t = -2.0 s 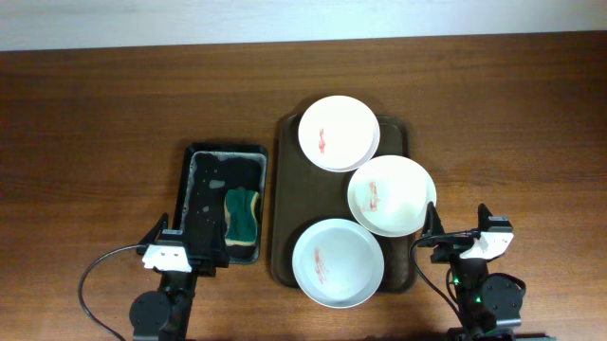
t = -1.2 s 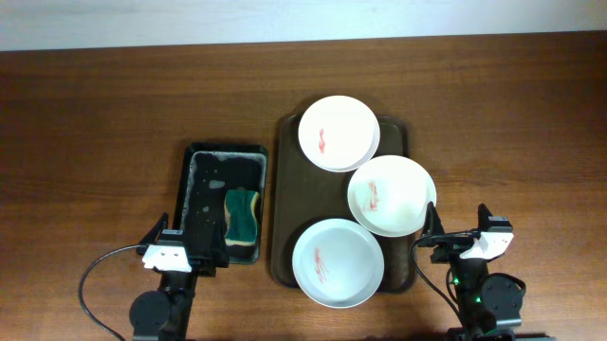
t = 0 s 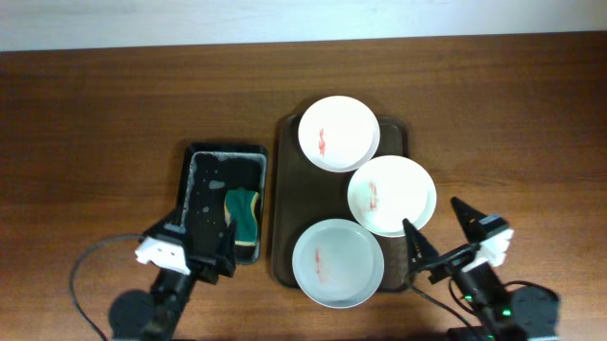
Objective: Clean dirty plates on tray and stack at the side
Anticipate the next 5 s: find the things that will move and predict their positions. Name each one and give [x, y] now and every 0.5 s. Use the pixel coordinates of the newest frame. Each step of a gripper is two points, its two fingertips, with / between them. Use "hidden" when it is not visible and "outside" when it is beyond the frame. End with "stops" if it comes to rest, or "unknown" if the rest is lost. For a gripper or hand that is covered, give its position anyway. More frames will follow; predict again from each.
pale blue plate: [338, 263] [338, 263] [337, 261] [335, 252] [335, 238] [337, 240] [338, 239] [345, 236] [347, 234] [342, 235] [350, 237]
cream white plate: [391, 195] [391, 195] [392, 194] [394, 192] [398, 189] [398, 189] [399, 188] [406, 181] [411, 175] stops
green and yellow sponge: [241, 217] [241, 217] [241, 217] [241, 217] [241, 217] [241, 221] [235, 229] [284, 218] [317, 217] [316, 232] [300, 204]
robot's left gripper: [180, 206]/[231, 219] [192, 183]/[240, 186] [204, 205]/[241, 203] [197, 199]/[231, 196] [234, 215]/[256, 214] [237, 218]/[248, 217] [245, 220]/[245, 220] [278, 192]/[278, 192] [356, 237]/[356, 237] [315, 228]/[315, 228] [350, 226]/[350, 226]
robot's right gripper: [408, 220]/[454, 199] [396, 190]/[438, 190] [377, 268]/[397, 269] [374, 244]/[374, 244] [377, 240]/[378, 240] [379, 243]/[379, 243] [380, 242]/[380, 242] [390, 239]/[390, 239] [392, 243]/[392, 243] [386, 243]/[386, 243] [393, 242]/[393, 243]

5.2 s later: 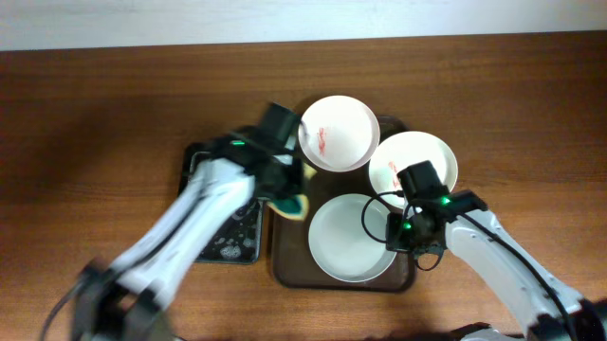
pale blue plate: [353, 238] [352, 210] [343, 204] [340, 211] [329, 232] [315, 232] [295, 225] [308, 224] [330, 224] stops
cream white plate: [414, 170] [414, 170] [414, 170] [414, 170] [414, 170] [406, 169] [395, 166] stops
pinkish white plate: [339, 134] [339, 134] [339, 134] [339, 134] [339, 134] [333, 130] [325, 124] stops
green and yellow sponge: [293, 192] [211, 184] [211, 187] [236, 189] [300, 213] [314, 240] [279, 218] [274, 196] [306, 212] [320, 226] [329, 220]
dark brown tray: [342, 203] [342, 203] [342, 203] [342, 203] [342, 203] [334, 199] [322, 192] stops
robot's left gripper: [294, 188]/[294, 188] [210, 182]/[210, 182] [210, 181]/[210, 181] [223, 179]/[224, 179] [320, 210]/[320, 210] [299, 235]/[300, 235] [310, 212]/[310, 212] [261, 189]/[262, 189] [324, 216]/[324, 216] [294, 220]/[294, 220] [330, 215]/[330, 215]
robot's right gripper: [396, 242]/[396, 242] [395, 202]/[395, 202] [376, 200]/[376, 200] [384, 213]/[385, 213] [373, 238]/[373, 238] [374, 239]/[374, 239] [351, 222]/[359, 222] [351, 232]/[352, 232] [373, 224]/[373, 224] [369, 226]/[369, 226] [373, 226]/[374, 226]

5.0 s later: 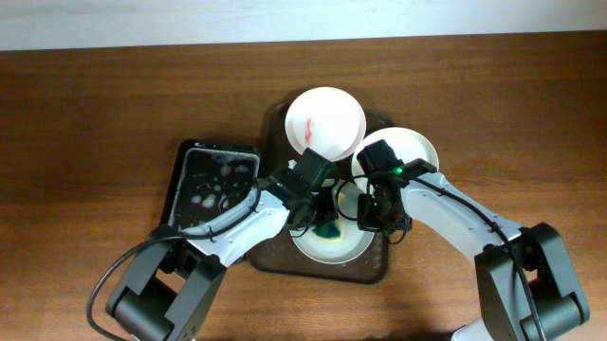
pale blue plate: [332, 222] [334, 224] [332, 201] [336, 185] [331, 188] [430, 175] [512, 190] stops
cream white plate: [395, 166] [395, 166] [395, 166] [395, 166] [395, 166] [395, 166] [395, 166] [400, 166] [404, 166] [406, 164] [408, 161]
green and yellow sponge: [329, 220] [257, 200] [222, 207] [211, 214] stops
dark brown tray: [322, 192] [322, 192] [322, 192] [322, 192] [322, 192] [322, 192] [323, 193] [329, 195] [334, 197] [337, 195] [340, 193]
robot's left gripper: [330, 215]/[330, 215] [280, 194]/[280, 194] [197, 200]/[210, 196] [194, 203]/[216, 195] [183, 207]/[227, 192] stops
robot's right gripper: [373, 226]/[374, 226] [375, 229]/[376, 229] [376, 188]/[376, 188] [378, 183]/[378, 183] [379, 183]/[379, 183] [457, 162]/[457, 162] [533, 205]/[543, 219] [381, 243]/[398, 243] [401, 258]/[401, 258] [415, 248]/[415, 248] [404, 251]/[416, 249]

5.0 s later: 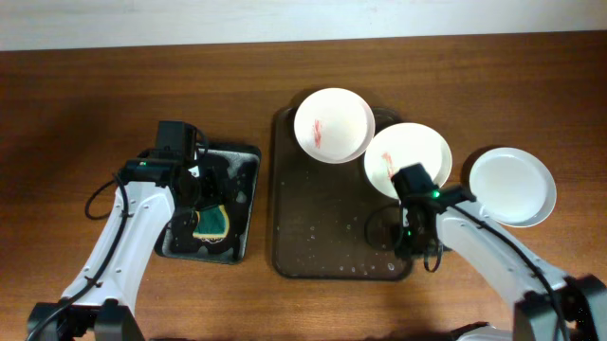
cream white plate: [408, 161] [408, 161] [367, 212] [351, 233] [351, 233] [351, 233] [351, 233] [352, 224] [349, 211] [359, 205] [354, 210]
green and yellow sponge: [211, 215] [211, 215] [211, 215] [214, 218] [217, 223] [221, 227] [245, 210] [305, 198] [332, 213] [347, 199] [334, 204]
robot's left gripper: [184, 207]/[228, 192] [184, 207]/[228, 192] [184, 207]/[228, 192] [186, 210]/[218, 198] [215, 233]/[216, 233] [214, 220]/[220, 218] [221, 176]/[221, 176] [313, 189]/[313, 189] [328, 205]/[328, 205] [348, 185]/[348, 185] [343, 199]/[343, 199]
robot's right gripper: [404, 251]/[416, 249] [441, 156]/[458, 160] [427, 213]/[428, 213] [399, 203]/[414, 202] [402, 207]/[417, 205] [402, 207]/[418, 205] [393, 213]/[411, 211] [387, 220]/[387, 220] [391, 219]/[391, 219] [397, 219]/[398, 219] [396, 220]/[397, 220]

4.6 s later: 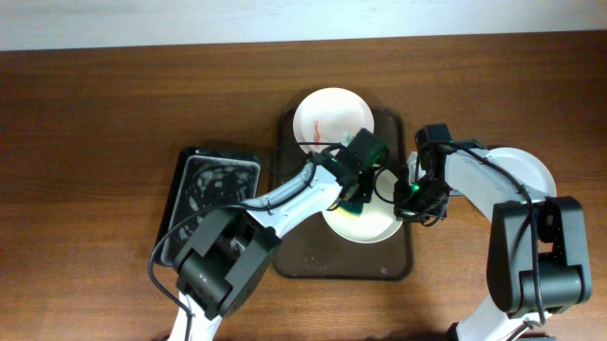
cream white plate: [362, 204] [352, 212] [360, 208] [368, 204] [369, 192] [369, 179] [375, 175] [417, 167] [489, 168] [512, 185] [512, 185]
pinkish white plate: [334, 125] [334, 125] [334, 125] [334, 125] [334, 125] [334, 125] [334, 125] [334, 125] [334, 125] [337, 132] [345, 154]
green and yellow sponge: [352, 197] [330, 206] [279, 205] [228, 205] [220, 205] stops
robot's left gripper: [358, 187]/[358, 187] [324, 197]/[324, 197] [281, 170]/[281, 170] [216, 197]/[216, 197] [213, 192]/[221, 191] [190, 179]/[237, 174] stops
robot's right gripper: [399, 220]/[399, 220] [392, 219]/[392, 219] [394, 223]/[395, 223] [415, 201]/[415, 201] [401, 191]/[401, 191] [410, 185]/[411, 185] [419, 173]/[419, 173] [416, 173]/[416, 173] [555, 210]/[559, 216] [359, 120]/[379, 117] [409, 156]/[409, 156]

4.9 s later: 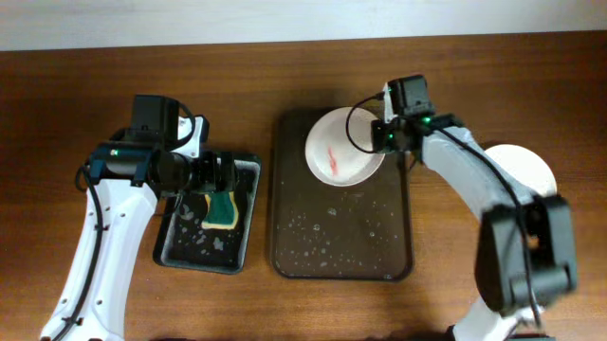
pinkish white plate: [344, 147] [348, 182] [352, 217] [352, 219] [352, 219] [349, 213] [344, 207] [351, 207] [344, 206] [354, 199] [358, 197]
green and yellow sponge: [221, 205] [221, 205] [221, 205] [226, 189] [233, 169] [291, 187] [320, 207] [342, 208] [293, 203] [219, 216] [225, 225]
robot's left gripper: [191, 179]/[237, 174] [191, 179]/[237, 174] [192, 185]/[225, 180] [219, 195]/[219, 195] [234, 164]/[234, 164] [334, 197]/[334, 197] [317, 200]/[317, 200] [345, 210]/[345, 210] [301, 185]/[301, 185] [211, 211]/[211, 211] [202, 202]/[242, 192]
robot's right gripper: [387, 137]/[387, 137] [388, 210]/[411, 211] [396, 200]/[426, 197] [398, 202]/[424, 199] [383, 212]/[398, 211] [387, 207]/[387, 207] [385, 209]/[385, 209] [387, 209]/[387, 209] [386, 212]/[386, 212] [399, 188]/[400, 188] [398, 191]/[399, 191]

